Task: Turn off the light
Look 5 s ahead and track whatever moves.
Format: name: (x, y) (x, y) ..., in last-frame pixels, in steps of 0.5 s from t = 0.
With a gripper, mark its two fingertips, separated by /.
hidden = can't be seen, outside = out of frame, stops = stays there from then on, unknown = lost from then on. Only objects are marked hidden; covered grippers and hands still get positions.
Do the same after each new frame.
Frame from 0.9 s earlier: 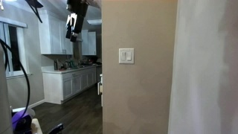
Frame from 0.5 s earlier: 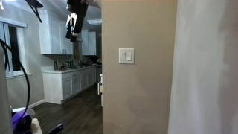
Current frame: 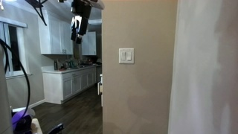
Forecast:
gripper: (78, 44)/(74, 41) (102, 48)/(95, 45) (117, 52)/(108, 51) (123, 51)/(114, 50) (123, 50)/(116, 50) (129, 54)/(126, 54) (131, 57)/(130, 57) (128, 60)/(128, 60) (128, 60)/(128, 60) (129, 61)/(129, 61) (130, 62)/(130, 62)

